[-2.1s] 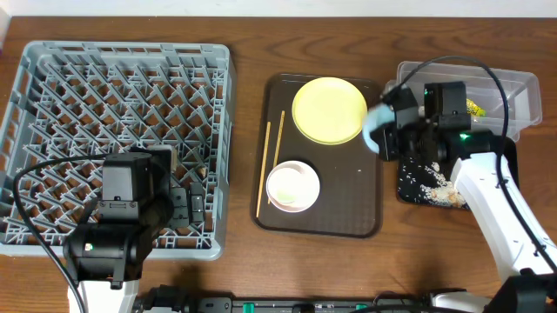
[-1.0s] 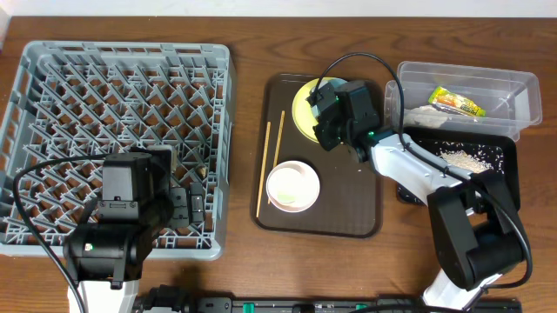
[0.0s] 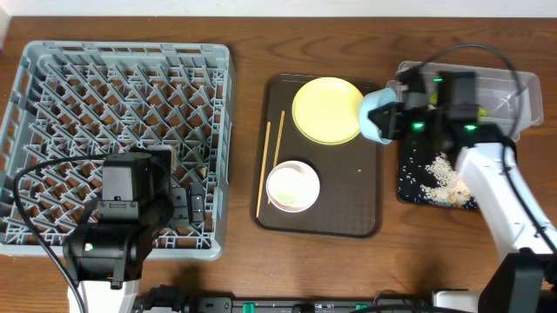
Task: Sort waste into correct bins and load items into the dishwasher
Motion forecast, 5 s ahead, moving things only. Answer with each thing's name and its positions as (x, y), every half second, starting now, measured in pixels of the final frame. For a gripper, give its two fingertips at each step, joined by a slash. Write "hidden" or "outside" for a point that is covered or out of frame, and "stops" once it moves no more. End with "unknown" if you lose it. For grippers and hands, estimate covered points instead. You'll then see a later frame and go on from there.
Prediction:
light blue bowl: (377, 116) (419, 115) (437, 124) (455, 133) (461, 136) (461, 136) (463, 136) (427, 126) (359, 94) (340, 74) (332, 87)
robot's right gripper: (370, 115)/(370, 115) (424, 111)/(424, 111) (456, 123)/(456, 123) (473, 136)/(473, 136) (474, 134)/(474, 134) (474, 134)/(474, 134) (475, 133)/(475, 133) (435, 127)/(435, 127) (357, 100)/(357, 100) (351, 70)/(351, 70) (344, 50)/(344, 50)

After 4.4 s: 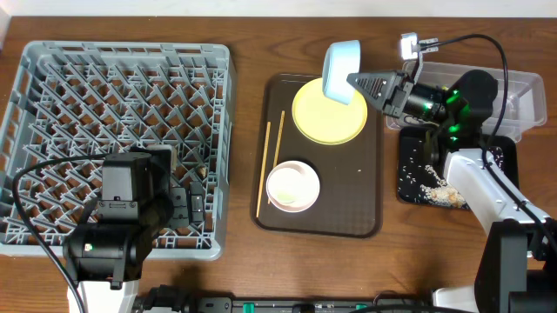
light blue bowl: (341, 71) (333, 85) (325, 98) (318, 111) stops
white cup: (288, 185) (288, 185) (288, 185) (288, 185) (288, 185) (288, 185) (288, 185) (286, 184) (290, 177) (299, 149) (290, 133)
robot's left gripper: (157, 189)/(203, 189) (157, 189)/(203, 189) (157, 189)/(203, 189) (157, 189)/(203, 190) (157, 189)/(203, 190) (157, 189)/(203, 190) (157, 189)/(203, 189) (157, 188)/(203, 189) (160, 188)/(206, 189) (186, 162)/(226, 158) (249, 124)/(267, 118)
robot's right gripper: (349, 75)/(349, 75) (349, 49)/(349, 49) (314, 86)/(314, 86) (306, 123)/(306, 123) (304, 128)/(304, 128) (291, 141)/(305, 131) (296, 149)/(318, 136) (293, 176)/(305, 170) (304, 175)/(304, 175) (325, 139)/(325, 139) (301, 126)/(301, 126)

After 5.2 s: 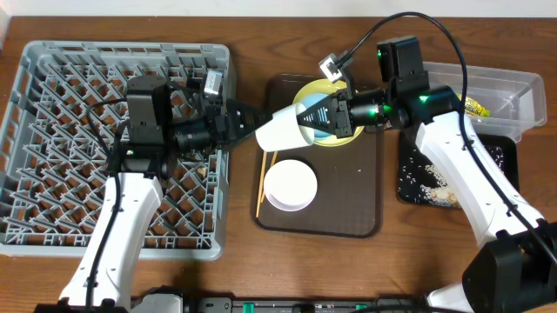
white cup: (285, 129) (289, 126) (294, 123) (298, 121) (287, 120) (246, 122) (188, 133) (141, 134) (138, 102) (145, 89) (149, 74)
robot's left gripper: (260, 126)/(272, 116) (287, 130)/(293, 125) (294, 128)/(298, 126) (300, 125)/(304, 130) (284, 124)/(297, 126) (233, 136)/(252, 131) (151, 155)/(178, 144) (128, 147)/(157, 134) (126, 112)/(153, 99) (135, 99)/(161, 88) (134, 78)/(160, 67)
robot's right gripper: (297, 118)/(297, 118) (295, 116)/(295, 116) (296, 116)/(296, 116) (294, 124)/(296, 122) (316, 134)/(325, 133) (352, 142)/(366, 143) (371, 158)/(389, 157) (366, 161)/(385, 158) (361, 163)/(379, 160) stops

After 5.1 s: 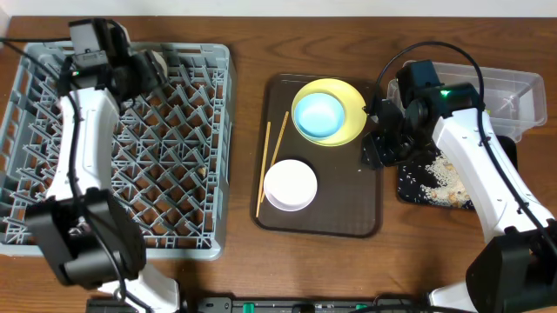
white cup: (150, 70) (158, 90) (159, 98) hidden (156, 95) stops
pale pink bowl: (290, 185) (290, 185) (290, 185) (290, 185) (290, 185) (290, 185) (290, 185) (269, 170) (236, 147) (181, 115) (166, 106)
robot's left gripper: (138, 80)/(164, 69) (147, 97)/(172, 86) (135, 93)/(168, 79) (176, 131)/(215, 122) (259, 161)/(299, 168) (301, 184)/(331, 196) (310, 199)/(319, 203) (311, 200)/(311, 201) (258, 137)/(259, 137) (188, 103)/(188, 103) (167, 94)/(168, 93)
robot's right gripper: (361, 163)/(379, 160) (361, 164)/(379, 160) (361, 164)/(379, 161) (384, 167)/(411, 166) (405, 164)/(452, 171) stops

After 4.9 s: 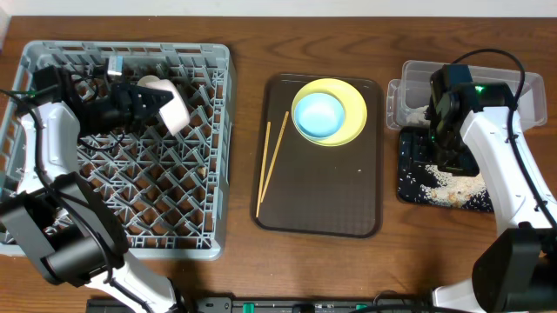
pale pink bowl: (168, 106) (159, 105) (159, 110) (157, 113) (147, 124) (139, 135) stops
robot's left gripper: (171, 94)/(171, 94) (158, 93)/(158, 93) (161, 99)/(161, 99) (158, 103)/(158, 103) (147, 133)/(152, 119) (126, 157)/(135, 136) (147, 126)/(168, 115) (263, 86)/(296, 100) (324, 103)/(352, 121) (336, 130)/(347, 138) (332, 132)/(340, 137)
robot's right gripper: (405, 166)/(452, 173) (405, 167)/(452, 174) (405, 167)/(452, 174) (405, 168)/(452, 175) (405, 168)/(452, 175) (405, 168)/(452, 175) (405, 168)/(452, 175) (414, 178)/(463, 185) (424, 182)/(474, 191) stops

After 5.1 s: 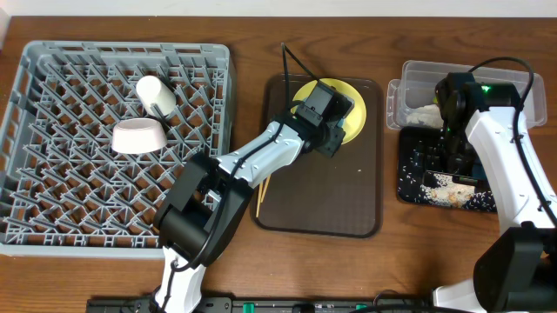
light blue bowl: hidden hidden hidden (206, 98) (195, 101) (184, 109) (179, 117) stops
robot's left gripper: (332, 131)/(339, 136) (334, 129)/(335, 130) (309, 115)/(310, 115) (236, 94)/(237, 94) (186, 85)/(187, 84) (168, 94)/(167, 92) (144, 108)/(143, 90) (128, 100)/(150, 86) (204, 124)/(242, 124) (258, 151)/(294, 158) (268, 150)/(300, 154)

